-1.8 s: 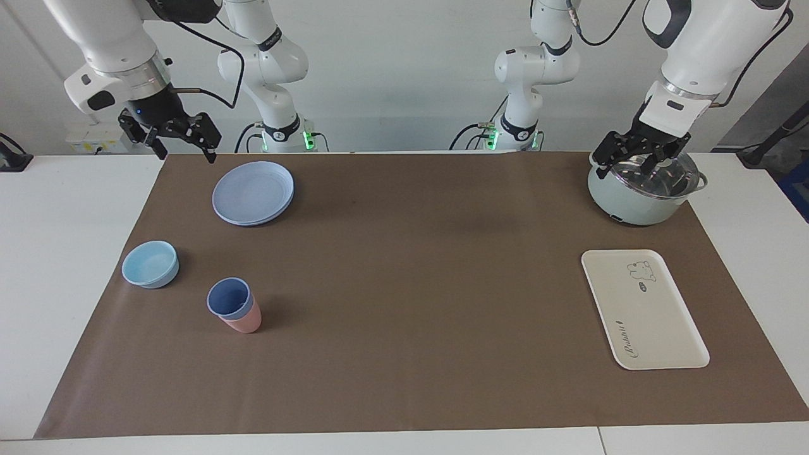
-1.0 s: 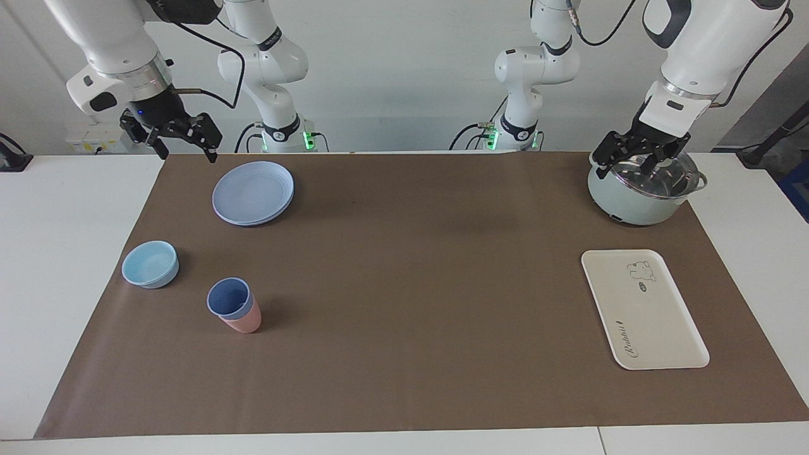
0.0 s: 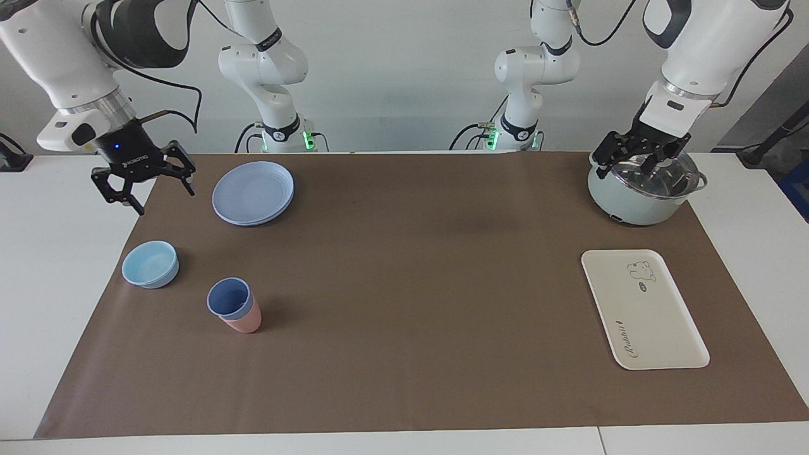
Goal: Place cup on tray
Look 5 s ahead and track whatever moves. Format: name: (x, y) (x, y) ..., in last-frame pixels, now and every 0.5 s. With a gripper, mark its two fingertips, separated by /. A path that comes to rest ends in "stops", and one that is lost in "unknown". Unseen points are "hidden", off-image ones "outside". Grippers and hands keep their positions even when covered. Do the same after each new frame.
blue cup: (233, 302) (233, 302) (233, 302) (233, 302) (233, 302) (233, 303) (235, 303) (235, 303) (233, 304) (229, 302) (241, 284)
pink cup: (238, 310) (238, 310) (238, 310) (238, 310) (238, 310) (239, 310) (241, 311) (241, 311) (240, 311) (235, 308) (244, 285)
robot's left gripper: (603, 175)/(644, 171) (603, 175)/(644, 171) (603, 175)/(644, 171) (603, 175)/(644, 171) (603, 175)/(644, 171) (603, 175)/(644, 171) (603, 175)/(644, 171) (602, 175)/(644, 171) (602, 175)/(644, 171) (602, 178)/(644, 174) (585, 180)/(624, 180)
robot's right gripper: (144, 213)/(191, 195) (153, 257)/(192, 228) (179, 292)/(211, 261) (199, 310)/(227, 279) (218, 320)/(246, 289) (221, 325)/(251, 294) (225, 326)/(255, 296) (233, 328)/(262, 297) (233, 329)/(259, 302) (223, 330)/(251, 303) (236, 304)/(268, 279)

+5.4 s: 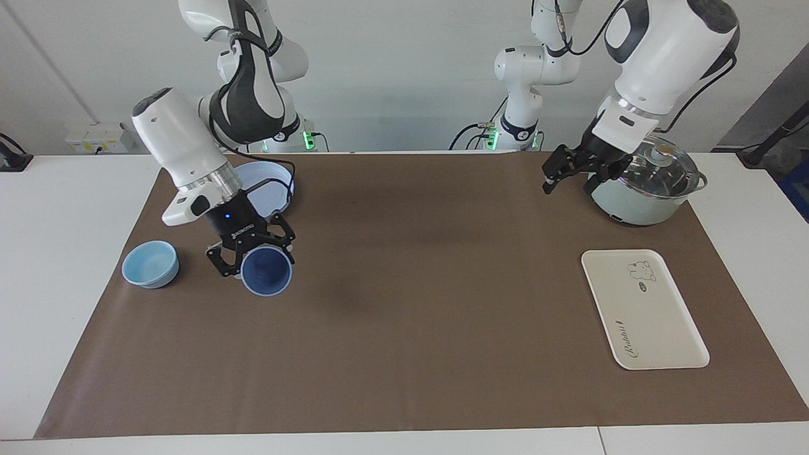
blue cup: (267, 270) (319, 258) (350, 244) (356, 238) (357, 237) (360, 235) (396, 244) (503, 269) (627, 286) (666, 284) (673, 286)
pink cup: (265, 268) (316, 254) (343, 242) (348, 236) (348, 236) (347, 236) (346, 236) (327, 242) (269, 259) (244, 284) (235, 301)
robot's left gripper: (549, 190)/(587, 191) (459, 223)/(488, 220) (398, 255)/(419, 247) (376, 248)/(396, 241) (361, 231)/(373, 228) (369, 232)/(371, 231) (396, 237)/(398, 236) (520, 268)/(522, 267) (648, 282)/(650, 282) (709, 270)/(712, 269) (686, 283)/(688, 283)
robot's right gripper: (255, 285)/(291, 265) (298, 267)/(334, 251) (323, 255)/(354, 239) (329, 250)/(359, 234) (329, 250)/(359, 234) (329, 250)/(358, 234) (330, 251)/(359, 235) (318, 253)/(349, 237) (252, 276)/(289, 254) (229, 312)/(260, 284) (228, 319)/(257, 293)

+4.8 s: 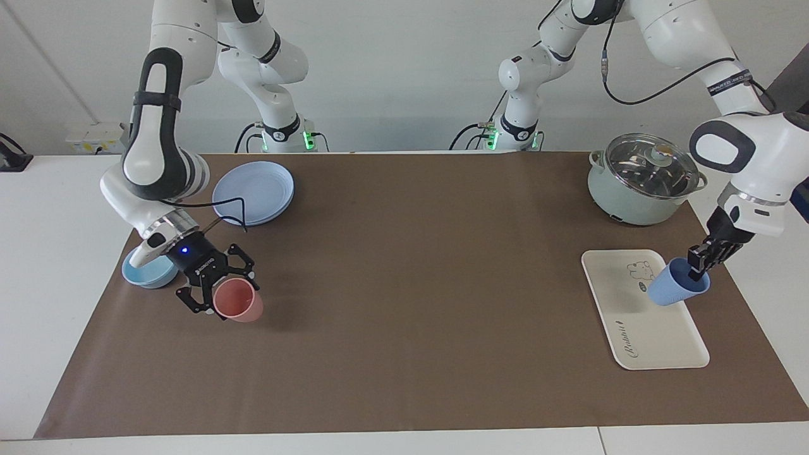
blue cup: (678, 282) (666, 292) (660, 294) stops
robot's left gripper: (697, 277)/(699, 276) (683, 288)/(685, 287) (679, 290)/(701, 283) (654, 271)/(691, 265) (610, 230)/(652, 226) (586, 172)/(632, 169) (589, 174)/(633, 171) (592, 184)/(634, 181) stops
robot's right gripper: (229, 318)/(259, 292) (223, 319)/(250, 293) (229, 318)/(255, 293) (225, 317)/(256, 288) (215, 310)/(249, 280) (190, 291)/(228, 262) (188, 258)/(233, 239) (174, 194)/(220, 193) (170, 161)/(216, 162) stops

